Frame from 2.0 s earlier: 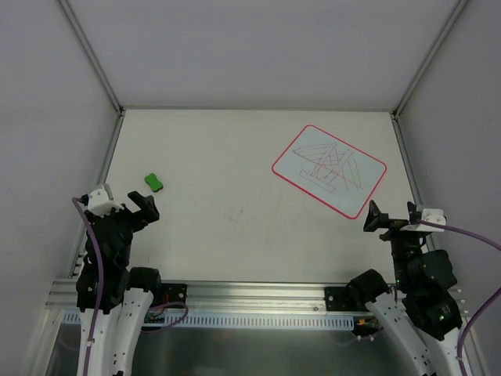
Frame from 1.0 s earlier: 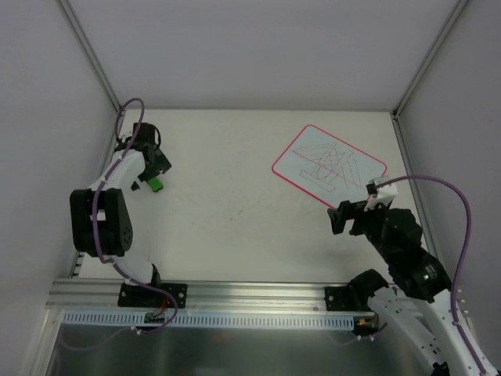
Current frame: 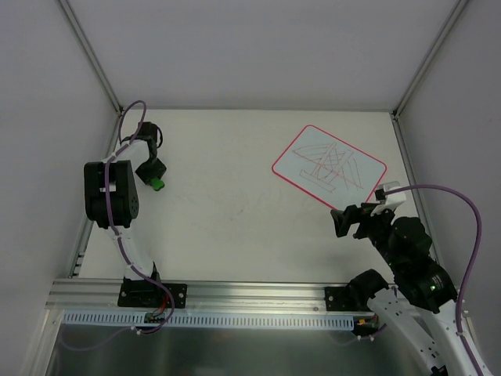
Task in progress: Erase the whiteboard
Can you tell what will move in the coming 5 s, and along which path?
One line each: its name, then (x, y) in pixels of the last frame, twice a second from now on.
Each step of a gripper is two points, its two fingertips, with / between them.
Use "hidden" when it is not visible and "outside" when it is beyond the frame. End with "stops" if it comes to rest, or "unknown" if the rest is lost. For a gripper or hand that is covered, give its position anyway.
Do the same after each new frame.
green eraser: (155, 182) (159, 173) (169, 186) (171, 186) (171, 186) (173, 187) (182, 189) (187, 192) (189, 194) stops
red-framed whiteboard: (330, 171) (330, 171) (330, 171) (327, 171) (294, 195) (284, 213) (283, 216) (279, 217) (267, 220) (250, 222) (250, 222)
robot's left gripper: (150, 183)/(158, 177) (156, 167)/(163, 163) (167, 182)/(175, 181) (168, 182)/(176, 182) (168, 183)/(176, 182) (169, 183)/(177, 182) (180, 185)/(188, 186) (183, 189)/(191, 189) (187, 190)/(195, 191) stops
robot's right gripper: (333, 210)/(362, 204) (312, 203)/(339, 201) (292, 186)/(315, 184) (281, 186)/(300, 183) (249, 209)/(260, 205) (241, 224)/(251, 218) (319, 189)/(331, 192) (317, 195)/(324, 196) (298, 200)/(301, 200) (295, 199)/(300, 198) (314, 218)/(321, 219)

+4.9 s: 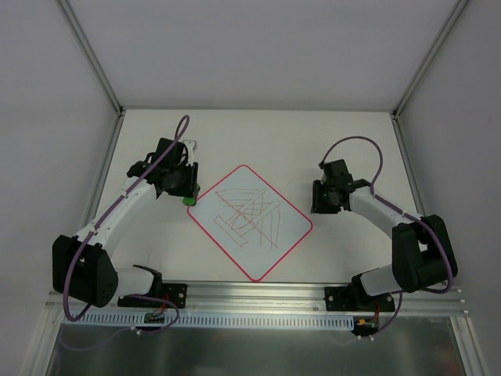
green eraser: (191, 196) (193, 198) (195, 200) (208, 188) (213, 188) (227, 190) (245, 189) (232, 190) (214, 192) (215, 196) (253, 206)
robot's left gripper: (188, 192)/(196, 193) (190, 194)/(198, 195) (192, 196)/(199, 197) (205, 186)/(212, 187) (211, 184)/(218, 185) (218, 187)/(225, 188) (259, 192)/(266, 193) (223, 188)/(230, 187) (209, 192)/(216, 190) (206, 196)/(213, 195) (258, 208)/(265, 209)
robot's right gripper: (312, 210)/(319, 211) (312, 220)/(318, 221) (307, 221)/(313, 222) (308, 224)/(311, 224) (308, 222)/(309, 223) (307, 222)/(308, 222) (307, 222)/(308, 222) (305, 222)/(306, 222) stops

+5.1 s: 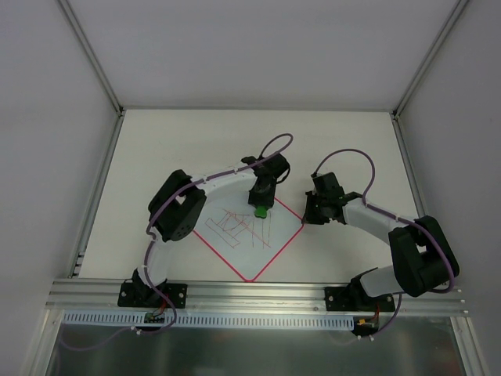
green eraser: (262, 208) (208, 203) (211, 206) (241, 225) (218, 222) (239, 238) (222, 230) (206, 222) (207, 224) (213, 228) (228, 240)
robot's left gripper: (257, 208)/(264, 209) (204, 203)/(211, 201) (209, 207)/(216, 206) (241, 224)/(249, 225) (209, 221)/(216, 220) (236, 232)/(244, 233) (223, 231)/(231, 231) (195, 217)/(202, 215) (209, 226)/(216, 226) (210, 227)/(218, 227) (230, 241)/(238, 242)

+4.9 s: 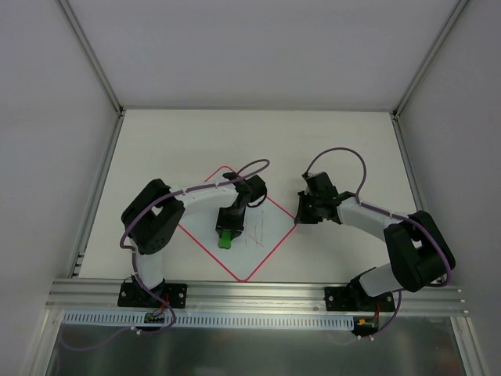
green eraser: (226, 239) (236, 246) (237, 242) (239, 234) (234, 210) (253, 219) (261, 243) (248, 228) (237, 193) (252, 198) (261, 210)
robot's left gripper: (224, 237)/(231, 238) (232, 243)/(240, 243) (213, 238)/(221, 237) (244, 237)/(252, 238) (232, 208)/(239, 208) (255, 221)/(263, 223) (258, 242)/(265, 244) (248, 229)/(255, 230) (232, 186)/(239, 187) (248, 195)/(255, 197) (262, 210)/(269, 213)

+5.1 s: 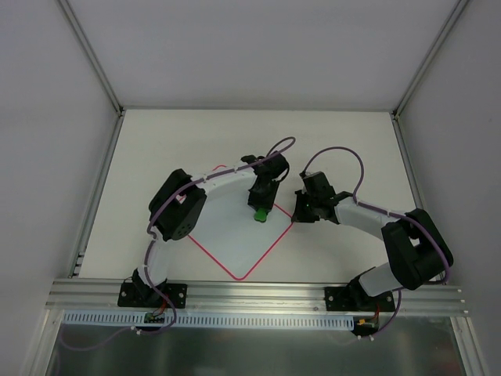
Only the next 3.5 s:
green eraser: (262, 212) (214, 210) (170, 181) (149, 184) stops
robot's left gripper: (258, 211)/(265, 213) (211, 209)/(218, 208) (164, 176)/(171, 173) (146, 186)/(152, 182) (130, 183)/(153, 169) (109, 180)/(141, 168) (107, 205)/(143, 201) (105, 212)/(141, 207)
robot's right gripper: (293, 219)/(293, 219) (293, 219)/(293, 219) (292, 217)/(312, 217) (300, 213)/(326, 211) (307, 209)/(333, 206) (352, 183)/(386, 182) (392, 192)/(432, 194) (396, 196)/(436, 197)

